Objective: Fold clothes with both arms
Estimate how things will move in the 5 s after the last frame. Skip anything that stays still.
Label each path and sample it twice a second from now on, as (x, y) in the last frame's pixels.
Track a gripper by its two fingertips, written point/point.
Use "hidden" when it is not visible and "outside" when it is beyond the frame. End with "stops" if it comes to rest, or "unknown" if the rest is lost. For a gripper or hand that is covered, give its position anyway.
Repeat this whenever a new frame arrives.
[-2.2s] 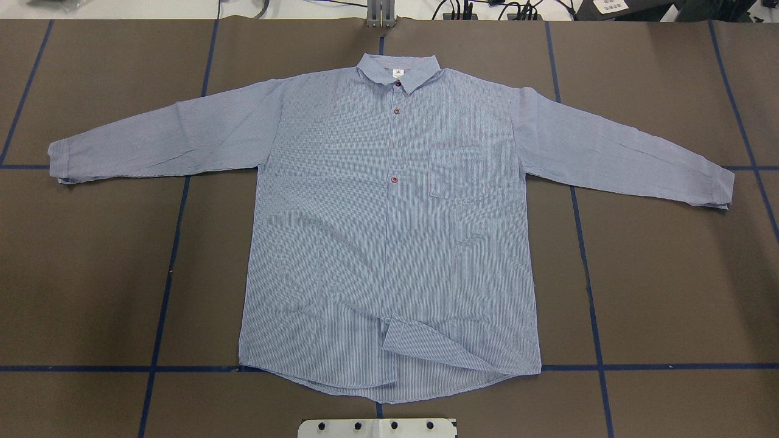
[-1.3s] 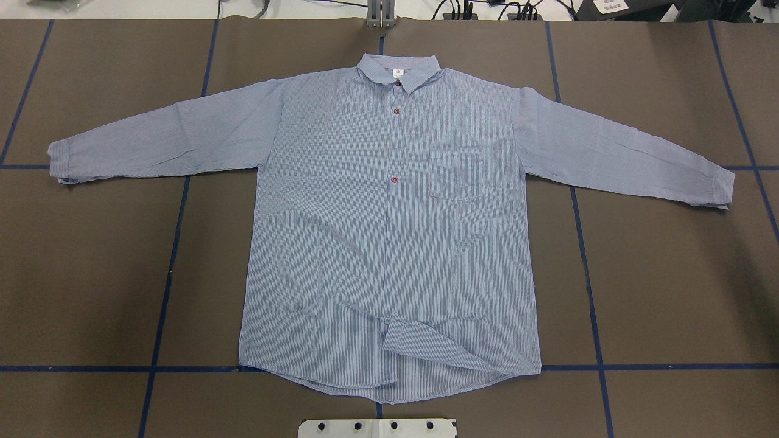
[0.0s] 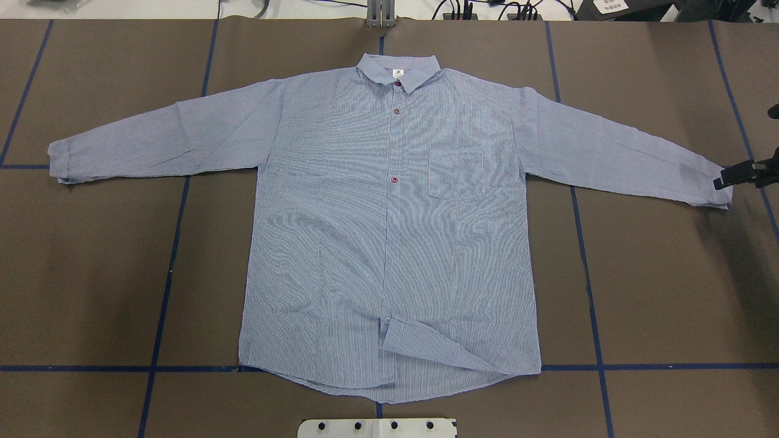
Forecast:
light blue striped shirt: (391, 214) (391, 214) (391, 214) (391, 214) (391, 214) (391, 214) (380, 214) (372, 217) (365, 220) stops
robot's right gripper: (717, 185)/(756, 183) (712, 192)/(743, 191) (714, 196)/(739, 195) (718, 198)/(730, 198) (719, 198)/(726, 198) (713, 183)/(714, 183) (653, 122)/(653, 122) (510, 67)/(510, 67) (382, 78)/(382, 78) (328, 121)/(328, 121) (293, 147)/(321, 144)

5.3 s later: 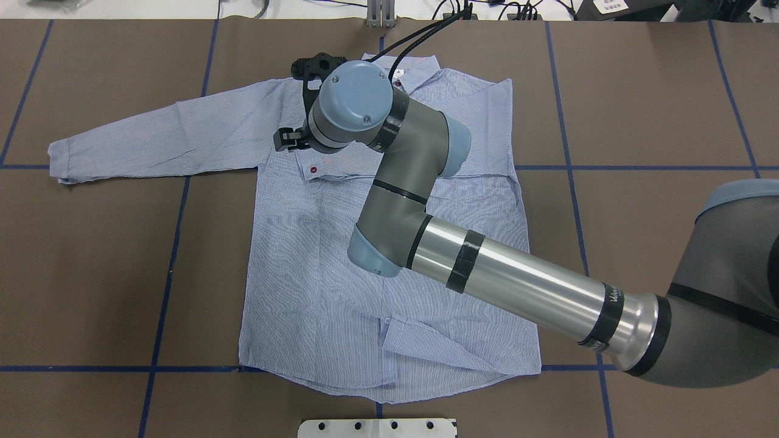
light blue striped shirt: (364, 221) (364, 221) (364, 221) (364, 221) (364, 221) (364, 221) (364, 221) (364, 221) (368, 221) (381, 226) (389, 231)
robot's left gripper: outside outside outside/(29, 144) (31, 151)/(65, 140) (46, 157)/(72, 149) (54, 158)/(69, 153) (54, 159)/(66, 155) (67, 149)/(68, 149) (109, 105)/(109, 105) (238, 72)/(238, 72) (361, 43)/(361, 43)
robot's right gripper: (294, 146)/(339, 141) (368, 136)/(414, 132) (473, 141)/(519, 131) (510, 140)/(557, 130) (512, 140)/(559, 130) (511, 140)/(558, 130) (511, 140)/(558, 130) (515, 142)/(562, 133) (546, 165)/(593, 155) (593, 197)/(641, 189) (607, 207)/(655, 198)

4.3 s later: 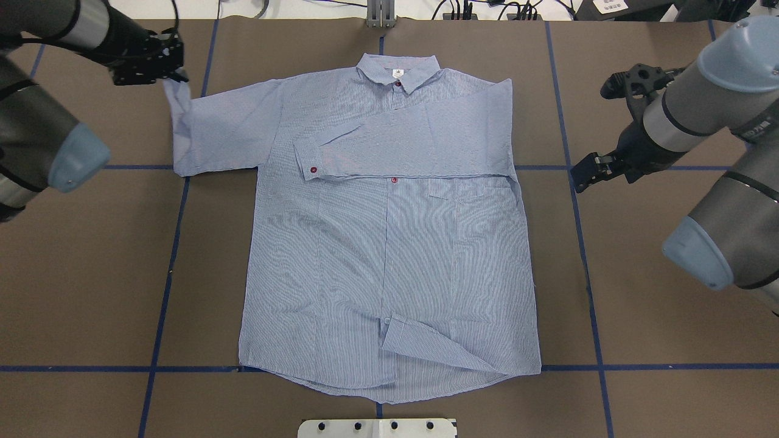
light blue striped shirt: (377, 224) (387, 229) stops
robot's left gripper: (185, 77)/(186, 77) (330, 53)/(330, 53) (392, 53)/(392, 53) (418, 101)/(418, 101) (453, 156)/(454, 155) (440, 188)/(475, 162) (367, 197)/(408, 170) (332, 204)/(375, 178) stops
robot's right gripper: (577, 187)/(624, 178) (606, 206)/(654, 197) (608, 208)/(657, 200) (606, 208)/(655, 200) (598, 205)/(645, 196) (578, 210)/(623, 202) (519, 251)/(564, 253) (509, 301)/(554, 307) (510, 337)/(557, 346) (517, 358)/(563, 367) (519, 363)/(554, 370)

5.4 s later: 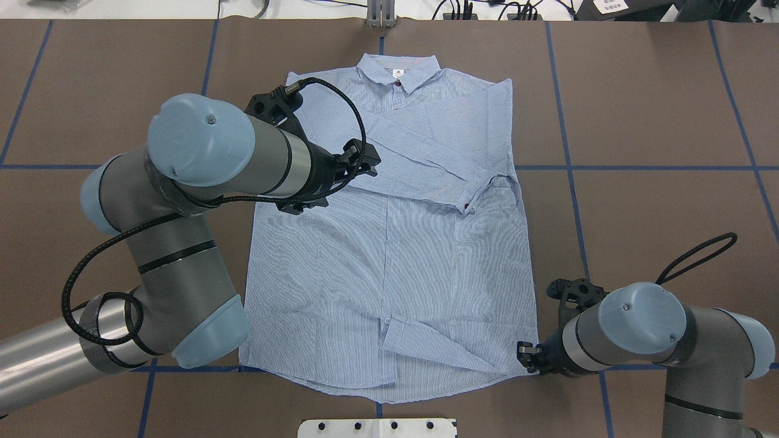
light blue striped shirt: (391, 234) (391, 234) (391, 234) (391, 234) (391, 234) (391, 234) (391, 234) (391, 234) (385, 244) (376, 269) (374, 283)
robot's left gripper: (327, 198)/(371, 171) (323, 200)/(367, 173) (291, 241)/(335, 218) (255, 308)/(301, 291) (232, 338)/(276, 323) (232, 350)/(270, 338) (238, 350)/(263, 342) (248, 347)/(248, 346) (232, 354)/(233, 354) (223, 395)/(224, 395) (223, 418)/(223, 418)
robot's right gripper: (529, 366)/(541, 369) (534, 367)/(535, 367) (528, 365)/(529, 366) (524, 353)/(525, 354) (523, 348)/(524, 349) (523, 346)/(525, 347) (524, 345)/(525, 346) (526, 342)/(527, 343) (522, 350)/(523, 350) (519, 380)/(521, 381) (519, 392)/(520, 392)

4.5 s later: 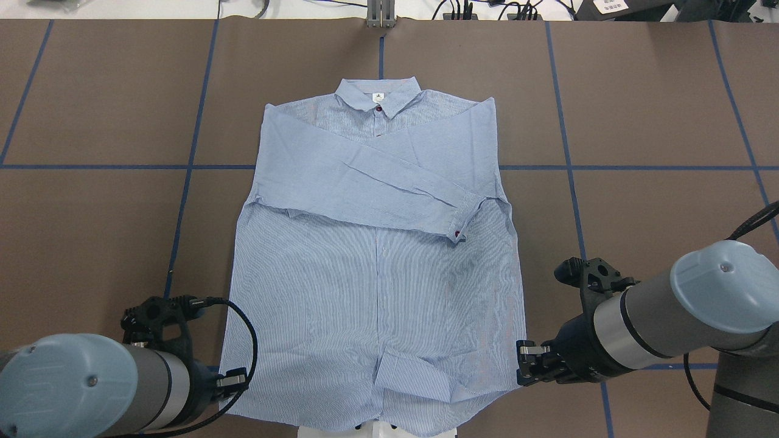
light blue striped shirt: (376, 268) (374, 282) (374, 260) (375, 233) (373, 214) (368, 209) (366, 202) (367, 197) (369, 190) (370, 185) (370, 181)
robot's left gripper: (224, 391)/(224, 391) (222, 420)/(223, 420) (234, 347)/(235, 347) (214, 263)/(215, 263) (218, 245)/(219, 244) (213, 230)/(214, 230) (202, 200)/(203, 200) (221, 175)/(221, 175) (221, 144)/(221, 144) (228, 133)/(229, 133) (225, 128)/(225, 128)
robot's right gripper: (520, 378)/(521, 378) (519, 395)/(520, 395) (508, 325)/(509, 325) (499, 255)/(500, 256) (516, 217)/(517, 217) (512, 193)/(513, 193) (504, 168)/(505, 168) (502, 148)/(503, 148) (501, 130)/(502, 130) (495, 114)/(496, 115) (496, 101)/(497, 101)

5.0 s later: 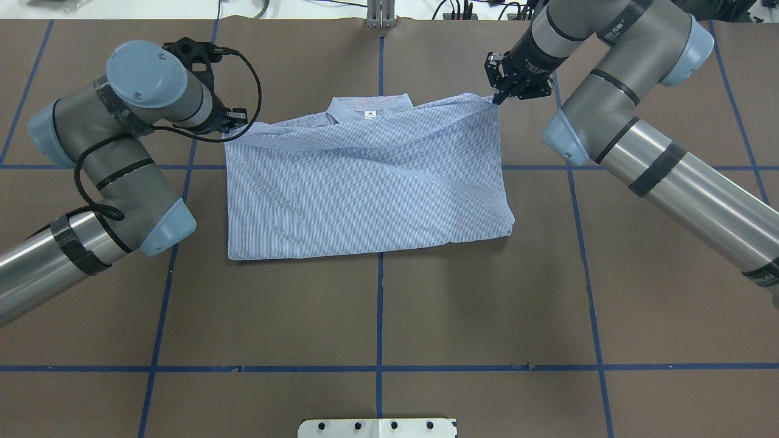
robot's left gripper: (225, 128)/(225, 128) (223, 126)/(225, 126) (201, 114)/(234, 113) (179, 107)/(227, 103) (178, 106)/(226, 102) stops
robot's right gripper: (496, 100)/(497, 101) (487, 95)/(488, 96) (482, 96)/(507, 106) (498, 152)/(539, 165) (488, 207)/(530, 214) (488, 214)/(525, 220) (494, 216)/(506, 217) (498, 213)/(504, 214) (496, 211)/(508, 213) (500, 212)/(506, 213) (500, 213)/(500, 213)

